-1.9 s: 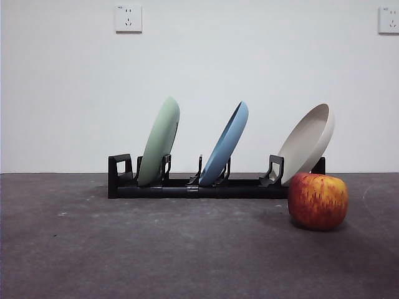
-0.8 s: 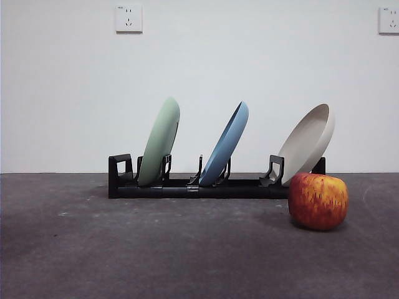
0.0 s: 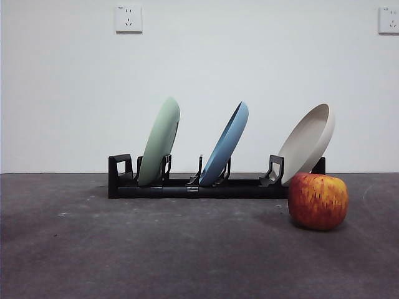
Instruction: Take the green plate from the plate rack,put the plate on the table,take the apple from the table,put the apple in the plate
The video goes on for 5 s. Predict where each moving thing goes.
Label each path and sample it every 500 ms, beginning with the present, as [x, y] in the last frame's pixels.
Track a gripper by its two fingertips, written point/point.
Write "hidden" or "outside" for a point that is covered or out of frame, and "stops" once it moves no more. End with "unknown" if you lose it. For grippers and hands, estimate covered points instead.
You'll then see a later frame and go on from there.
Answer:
green plate: [159, 141] [159, 141] [159, 141] [159, 141] [159, 141] [159, 136] [158, 100] [145, 52] [163, 108] [180, 208] [183, 224]
left gripper: outside [52, 25]/[79, 1] [118, 79]/[149, 61] [150, 123]/[179, 111] [172, 126]/[174, 121] [172, 118]/[173, 113] [169, 77]/[171, 72] [161, 31]/[162, 24] [177, 109]/[177, 99] [183, 225]/[183, 215] [188, 255]/[192, 224]

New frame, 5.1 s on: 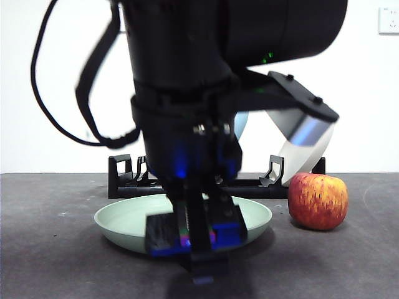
red-yellow apple: [318, 201] [318, 201] [318, 201] [320, 202] [312, 152] [241, 162] [211, 201] stops
left gripper: [188, 257]/[193, 223] [211, 98]/[234, 113] outside outside outside outside outside outside outside outside outside
right gripper: outside outside [291, 176]/[347, 183] [292, 197]/[348, 195] [284, 155]/[340, 151] [213, 165]/[268, 162] [182, 207]/[237, 197] [174, 186]/[234, 181] [297, 33]/[353, 85] outside outside

